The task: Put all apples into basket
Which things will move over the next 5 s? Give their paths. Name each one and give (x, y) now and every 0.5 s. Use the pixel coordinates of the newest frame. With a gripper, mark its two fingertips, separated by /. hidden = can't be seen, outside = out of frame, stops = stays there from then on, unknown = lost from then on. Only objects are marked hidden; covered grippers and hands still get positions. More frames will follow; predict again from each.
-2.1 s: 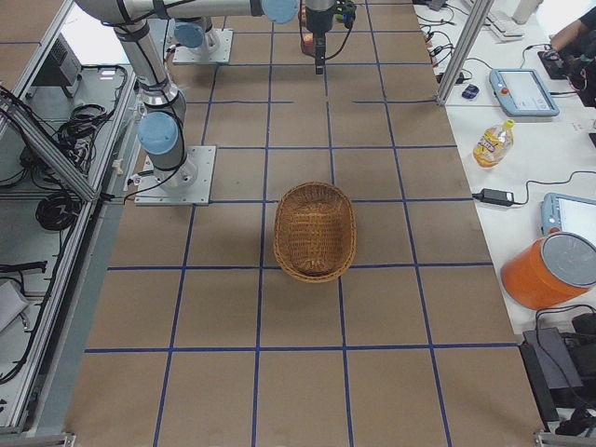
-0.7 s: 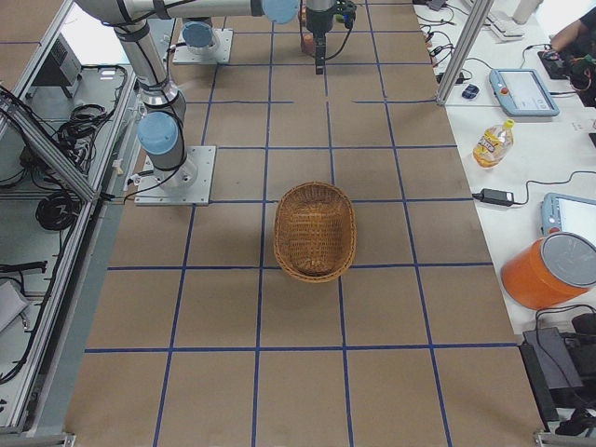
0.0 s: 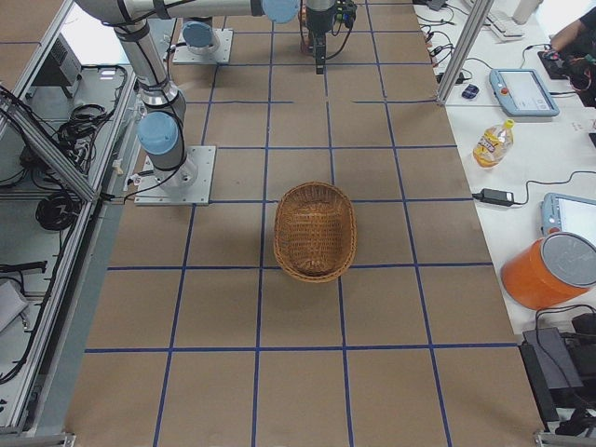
red-yellow apple: (310, 44) hidden hidden hidden (328, 91) (328, 91) (328, 91) (328, 91) (328, 91) (332, 109) (337, 126)
robot's left gripper: (310, 40)/(310, 51) (321, 38)/(322, 46) (331, 65)/(332, 73) (329, 84)/(332, 94) (337, 59)/(342, 68) (333, 5)/(335, 14) (317, 2)/(318, 11) (309, 11)/(309, 20) (307, 14)/(306, 22) (327, 14)/(325, 21) (339, 31)/(337, 38)
robot's right gripper: (319, 55)/(320, 73) (319, 55)/(320, 73) (319, 55)/(320, 73) (319, 55)/(320, 73) (318, 56)/(319, 73) (323, 54)/(322, 72) (336, 62)/(333, 77) (335, 78)/(333, 92) (333, 80)/(331, 94) (332, 83)/(330, 96) (348, 84)/(346, 97)

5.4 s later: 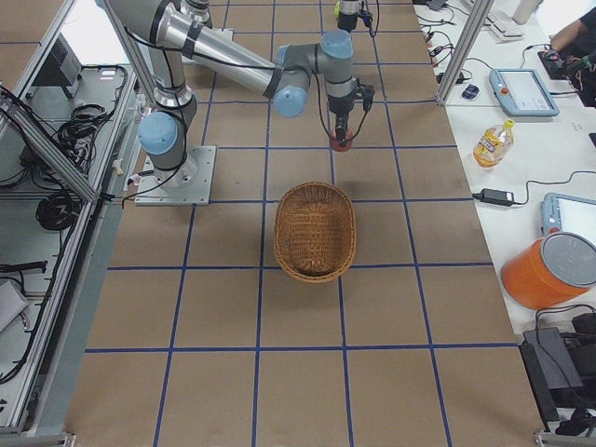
red-yellow apple: (341, 141) (332, 206) (322, 248) (321, 261) stops
dark red apple: hidden (335, 88) (331, 94) (330, 96) (330, 96) (330, 96) (330, 96) (330, 96) (335, 102) (344, 111) (348, 132)
robot's left gripper: (342, 54)/(344, 62) (336, 85)/(340, 94) (337, 79)/(343, 89) (351, 21)/(357, 29) outside outside/(347, 3) (345, 3)/(344, 12) stops
robot's right gripper: (345, 133)/(343, 148) (333, 197)/(334, 216) (322, 245)/(326, 266) (314, 228)/(318, 255) (333, 162)/(337, 186) (345, 104)/(346, 124) (333, 81)/(337, 98) (328, 81)/(333, 97) (327, 87)/(332, 102) (340, 87)/(344, 102) (351, 134)/(350, 152)

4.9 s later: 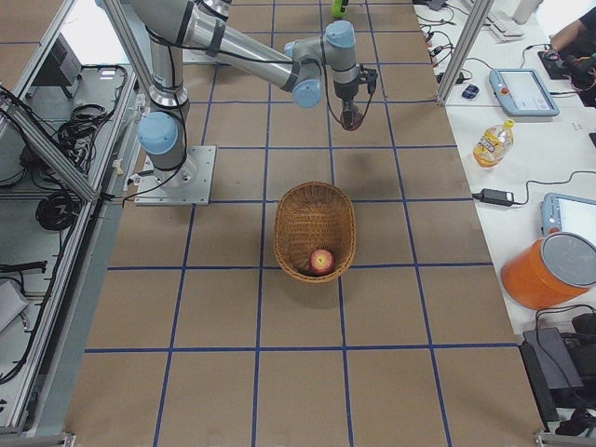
dark red apple: (351, 118) (339, 167) (327, 216) (325, 233) stops
green apple: (339, 8) (342, 7) (345, 6) (339, 31) (334, 61) (336, 75) (338, 90) (339, 98) (338, 98) (340, 96) (342, 93)
robot's left gripper: (342, 3)/(341, 12) (340, 6)/(340, 15) (346, 2)/(345, 9) (339, 25)/(340, 32) (336, 65)/(340, 74) (333, 80)/(338, 90) (339, 57)/(344, 67) (336, 5)/(339, 13) outside stops
robot's right gripper: (351, 116)/(350, 133) (342, 184)/(343, 205) (324, 216)/(327, 239) (322, 201)/(324, 226) (334, 144)/(336, 167) (336, 104)/(333, 124) (339, 85)/(335, 103) (345, 74)/(343, 91) (344, 81)/(343, 96) (340, 89)/(341, 103) (337, 93)/(340, 105)

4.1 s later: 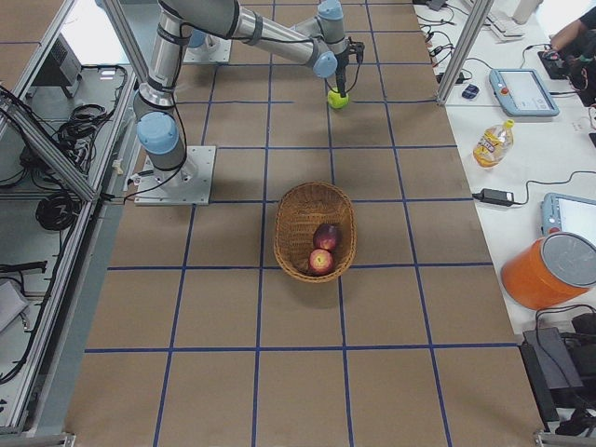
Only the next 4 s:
green apple: (338, 98) (341, 95) (343, 92) (338, 123) (331, 166) (324, 205) (323, 210) stops
robot's right gripper: (343, 83)/(343, 97) (338, 91)/(340, 105) (340, 90)/(343, 103) (351, 108)/(349, 123) (336, 169)/(336, 189) (325, 196)/(327, 219) (329, 168)/(331, 192) (329, 115)/(331, 140) (332, 65)/(332, 88)

